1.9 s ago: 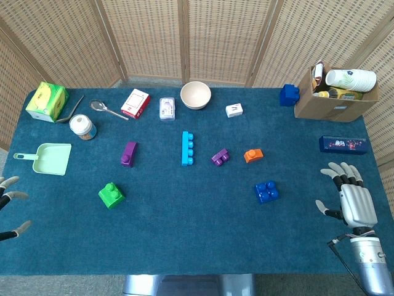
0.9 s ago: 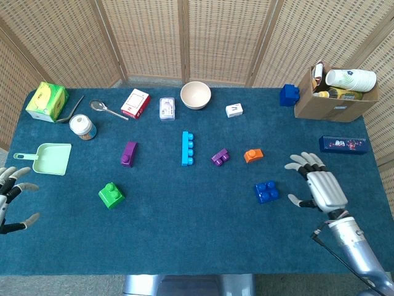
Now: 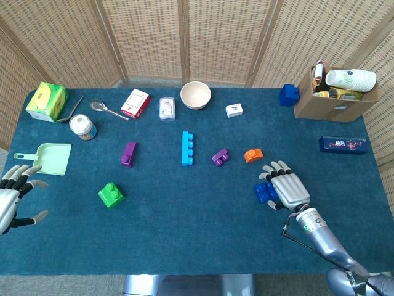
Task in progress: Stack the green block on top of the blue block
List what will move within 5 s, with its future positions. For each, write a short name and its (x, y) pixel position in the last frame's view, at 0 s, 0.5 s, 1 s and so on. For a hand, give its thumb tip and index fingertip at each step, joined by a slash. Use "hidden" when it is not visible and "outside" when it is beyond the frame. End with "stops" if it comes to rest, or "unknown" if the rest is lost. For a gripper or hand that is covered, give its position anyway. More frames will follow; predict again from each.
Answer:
blue square block: (267, 192) (267, 192) (267, 192) (267, 192) (266, 194) (246, 197) (220, 200) (196, 200) (182, 198) (173, 199) (171, 199)
left robot hand: (47, 212)/(47, 186) (49, 212)/(49, 186) (49, 212)/(50, 186) (49, 212)/(50, 186) (47, 212)/(47, 186) (45, 211)/(44, 185) (41, 210)/(41, 185) (37, 211)/(36, 186) (34, 213)/(33, 187) (32, 214)/(31, 188) (35, 213)/(34, 188)
right robot hand: (268, 202)/(259, 178) (267, 202)/(261, 177) (268, 202)/(262, 178) (270, 203)/(263, 179) (270, 203)/(263, 183) (252, 206)/(241, 185) (227, 208)/(213, 189) (204, 208)/(189, 189) (190, 206)/(175, 188) (181, 206)/(165, 188) (184, 203)/(165, 179)

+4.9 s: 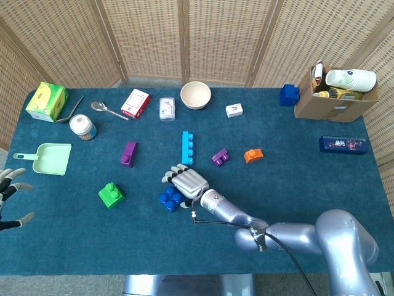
left robot hand: (34, 213)/(33, 188) (41, 213)/(41, 187) (60, 210)/(67, 180) (76, 207)/(91, 175) (84, 208)/(106, 178) (92, 209)/(116, 180) (95, 209)/(120, 183) (98, 208)/(120, 184) (100, 206)/(118, 187) (102, 205)/(116, 186) (108, 202)/(123, 183)
right robot hand: (181, 204)/(163, 181) (195, 198)/(177, 171) (235, 190)/(223, 159) (268, 183)/(261, 148) (272, 180)/(266, 145) (276, 178)/(271, 143) (277, 177)/(273, 142) (279, 177)/(275, 142) (282, 175)/(280, 140) stops

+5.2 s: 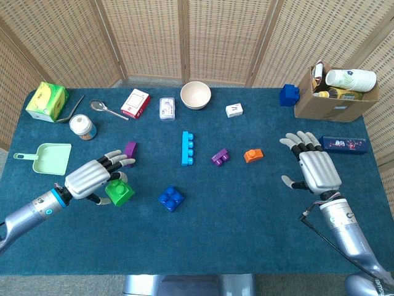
green block: (119, 192) (136, 191) (149, 194) (155, 196) (160, 197) (163, 196) (165, 197) (165, 196) (167, 195) stops
left robot hand: (111, 201)/(126, 181) (127, 200)/(143, 180) (140, 202)/(157, 184) (147, 204)/(164, 186) (152, 204)/(168, 185) (155, 204)/(171, 185) (157, 204)/(173, 186) (158, 203)/(174, 186) (159, 203)/(175, 185) (162, 205)/(178, 186) (161, 206)/(177, 187)
right robot hand: (282, 176)/(280, 141) (284, 179)/(281, 142) (290, 178)/(286, 142) (295, 178)/(292, 142) (306, 179)/(304, 143) (326, 183)/(328, 148) (333, 187)/(337, 151) (336, 188)/(341, 152) (336, 189)/(341, 152) stops

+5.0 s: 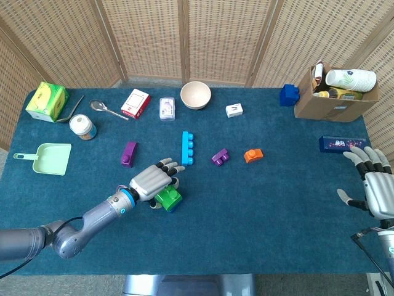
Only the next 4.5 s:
left robot hand: (161, 206)/(177, 187) (162, 205)/(179, 187) (163, 206)/(179, 188) (163, 207)/(179, 189) (163, 207)/(179, 189) (160, 202)/(186, 169) (143, 195)/(162, 157) (89, 199)/(96, 157) (37, 215)/(31, 174) (30, 222)/(20, 183)
right robot hand: (338, 189)/(344, 153) (339, 191)/(345, 154) (340, 191)/(347, 154) (340, 191)/(347, 154) (341, 191)/(348, 154) (341, 189)/(348, 152) (343, 186)/(351, 149) (345, 184)/(353, 148) (340, 190)/(347, 156) (334, 196)/(339, 161)

